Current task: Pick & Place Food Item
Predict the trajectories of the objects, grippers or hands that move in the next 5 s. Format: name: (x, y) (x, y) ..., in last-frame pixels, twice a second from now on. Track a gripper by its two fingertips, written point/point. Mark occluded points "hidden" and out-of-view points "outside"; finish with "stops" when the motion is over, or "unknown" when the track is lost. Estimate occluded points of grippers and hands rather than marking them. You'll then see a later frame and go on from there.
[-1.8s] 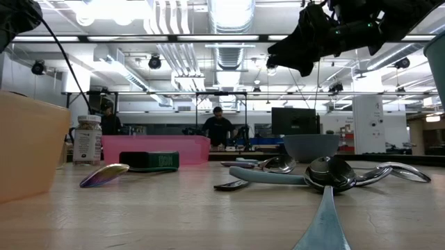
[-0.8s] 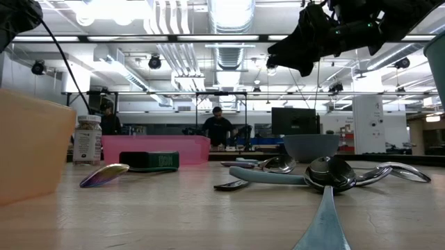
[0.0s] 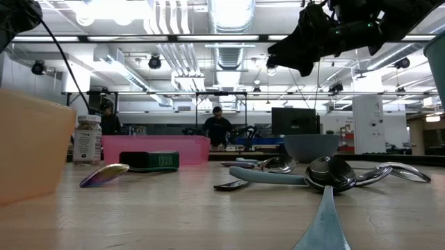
robot's left gripper: outside outside outside outside outside (47, 29)/(40, 18) (98, 64)/(99, 60) (104, 63)/(104, 59) (93, 83)/(97, 79) (88, 87)/(98, 81) (71, 89)/(94, 82)

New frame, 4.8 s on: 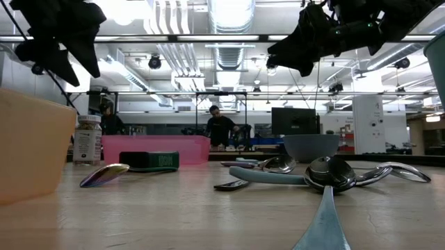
robot's left gripper: (80, 86)/(98, 77) (76, 93)/(100, 90) (77, 102)/(100, 102) (83, 114)/(106, 118) (75, 123)/(106, 126) (74, 127)/(107, 127) (70, 141)/(104, 140) (74, 142)/(105, 140) (72, 144)/(100, 143) (82, 143)/(100, 142) (83, 143)/(100, 142)

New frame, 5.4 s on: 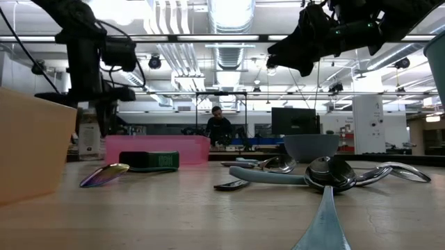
white-lidded seasoning jar: (90, 135) (90, 84) (62, 26) (23, 18) (2, 31) (6, 64) (3, 108) (3, 108) (1, 113) stops
robot's left gripper: (84, 137)/(102, 136) (88, 90)/(104, 86) (53, 37)/(67, 22) (3, 32)/(18, 12) outside outside outside outside outside outside (14, 73)/(45, 52)

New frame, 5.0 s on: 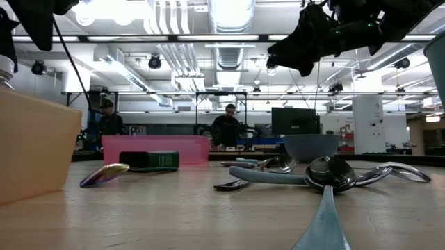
robot's left gripper: (14, 73)/(45, 52) (33, 77)/(64, 62) (26, 79)/(63, 76) (24, 74)/(56, 75) (41, 84)/(35, 88) (49, 104)/(23, 109) (47, 87)/(10, 77) (32, 107)/outside (31, 108)/outside (35, 95)/(0, 83) (55, 85)/(34, 72)

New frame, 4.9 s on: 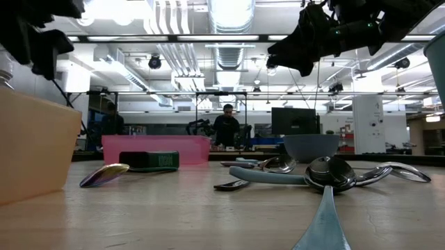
gold and red food box: hidden hidden hidden hidden hidden (74, 155) (83, 155) (92, 156) stops
robot's left gripper: (53, 80)/(27, 65) (37, 99)/(22, 90) (36, 112)/(51, 109) (31, 132)/(55, 130) (40, 146)/(67, 142) (85, 147)/(109, 137) (115, 123)/(128, 111) (111, 118)/(97, 111) (109, 129)/(92, 125) stops

